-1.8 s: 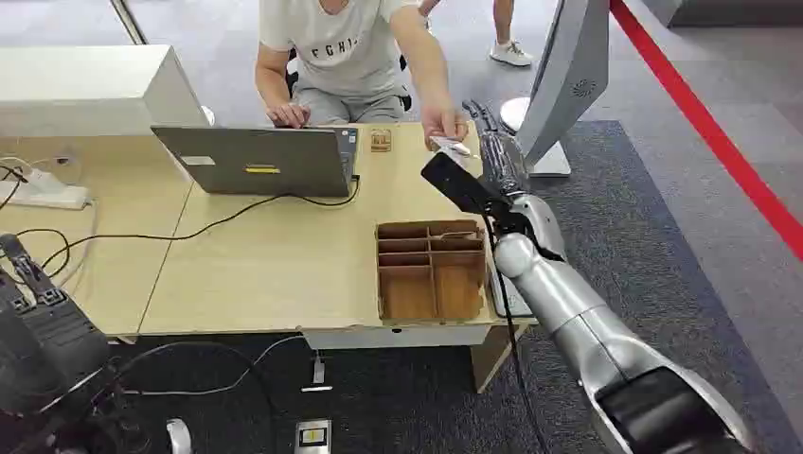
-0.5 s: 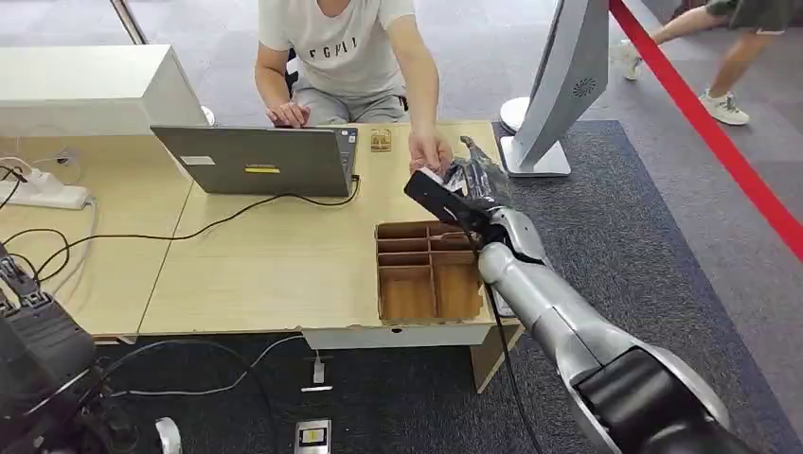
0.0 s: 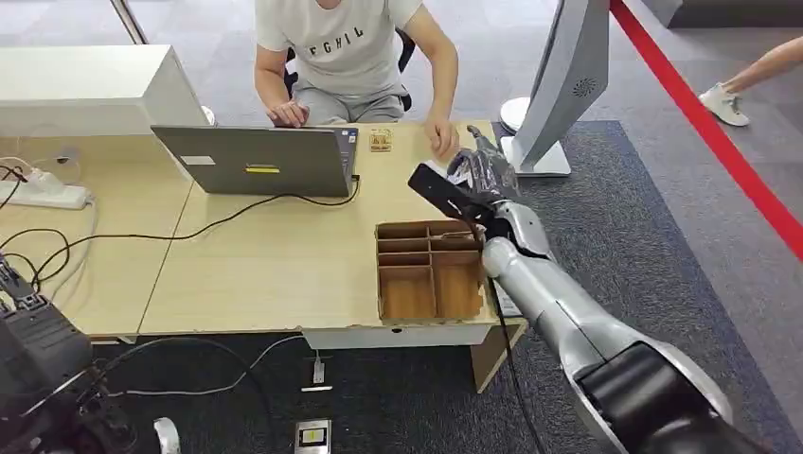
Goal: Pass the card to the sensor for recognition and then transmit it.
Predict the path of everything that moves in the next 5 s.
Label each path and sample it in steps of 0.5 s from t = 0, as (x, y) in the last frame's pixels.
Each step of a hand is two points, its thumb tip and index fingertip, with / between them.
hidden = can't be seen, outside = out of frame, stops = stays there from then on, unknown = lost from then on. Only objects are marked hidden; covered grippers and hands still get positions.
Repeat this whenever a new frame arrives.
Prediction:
white ID card: (445, 177) (490, 187) (534, 198) (565, 225) (565, 255) (547, 267) (530, 275) (533, 284) (525, 293) (532, 272) (543, 244)
right robot hand: (452, 184)/(450, 169) (491, 195)/(490, 178) (530, 206)/(529, 188) (556, 231)/(555, 214) (559, 262)/(556, 246) (541, 273)/(536, 259) (527, 279)/(521, 266) (533, 288)/(529, 275) (525, 298)/(522, 285) (531, 278)/(528, 265) (541, 251)/(539, 236)

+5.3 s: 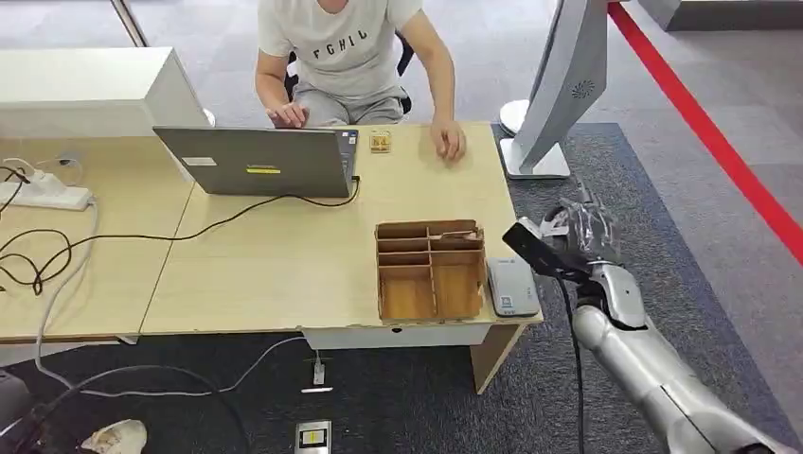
white ID card: (550, 227) (526, 188) (502, 149) (477, 118) (448, 120) (422, 123) (414, 128) (418, 132) stops
right robot hand: (547, 235)/(546, 219) (523, 195)/(522, 179) (499, 156)/(499, 139) (478, 126)/(482, 102) (469, 132)/(487, 81) (466, 149)/(497, 75) (489, 202)/(522, 127) (503, 252)/(533, 176) (489, 262)/(512, 183) (469, 262)/(484, 179) (461, 261)/(478, 185)
human hand on the left: (307, 113)/(300, 125) (307, 112)/(300, 125) (307, 111)/(301, 124) (307, 110)/(301, 123) (307, 110)/(300, 123) (306, 109)/(298, 123) (306, 109)/(298, 123) (304, 111)/(295, 123) (311, 73)/(303, 79) (321, 25)/(313, 23) (323, 7)/(313, 1)
human hand on the right: (437, 147)/(448, 159) (451, 133)/(462, 138) (465, 119)/(476, 117) (471, 108)/(482, 102) (443, 108)/(455, 110) (418, 109)/(431, 118) (405, 113)/(418, 124) (408, 134)/(415, 152) stops

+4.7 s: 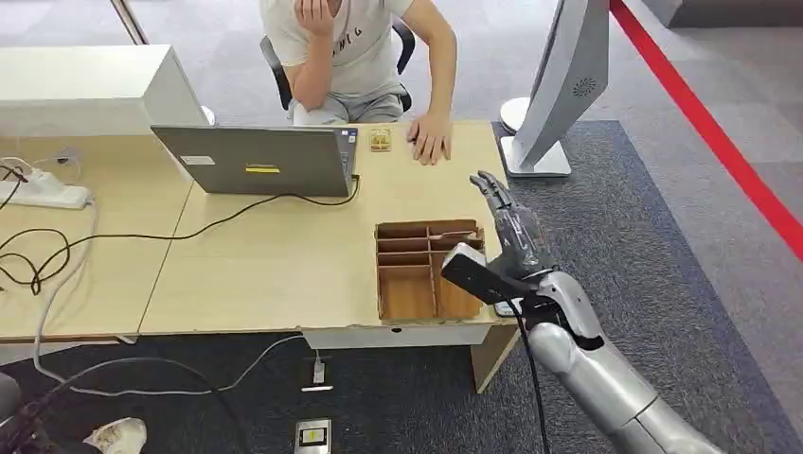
tan card: (454, 236) (454, 236) (454, 236) (454, 236) (454, 236) (454, 235) (454, 234) (454, 233) (458, 214) (464, 188) (449, 163)
right robot hand: (460, 262)/(473, 178) (462, 261)/(482, 189) (462, 266)/(479, 197) (439, 268)/(452, 201) (442, 255)/(452, 211) (447, 251)/(455, 216) (452, 247)/(458, 221) (457, 242)/(460, 225) (461, 221)/(461, 203) (467, 191)/(465, 175) (454, 166)/(452, 149)
human hand on the left: (325, 6)/(317, 1) (322, 8)/(310, 1) (334, 9)/(329, 1) (338, 9)/(331, 1) (341, 9)/(334, 1) (341, 9)/(334, 1) (341, 9)/(335, 1) (342, 9)/(336, 1) (343, 9)/(336, 1) (344, 10)/(337, 2) (333, 18)/(336, 15)

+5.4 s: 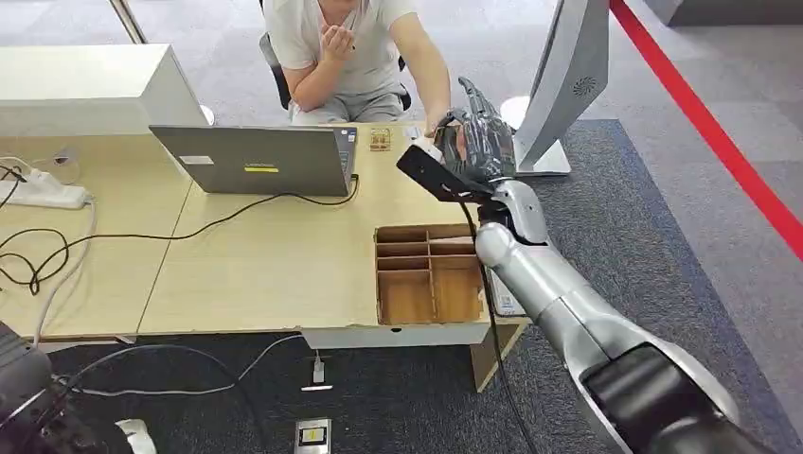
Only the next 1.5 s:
tan card: (432, 143) (422, 135) (409, 121) (401, 112)
right robot hand: (440, 147)/(438, 128) (435, 147)/(434, 129) (431, 148)/(451, 98) (428, 148)/(462, 79)
human hand on the right: (428, 134)/(438, 145) (424, 133)/(437, 138) (414, 116)/(419, 124) (408, 105)/(409, 115)

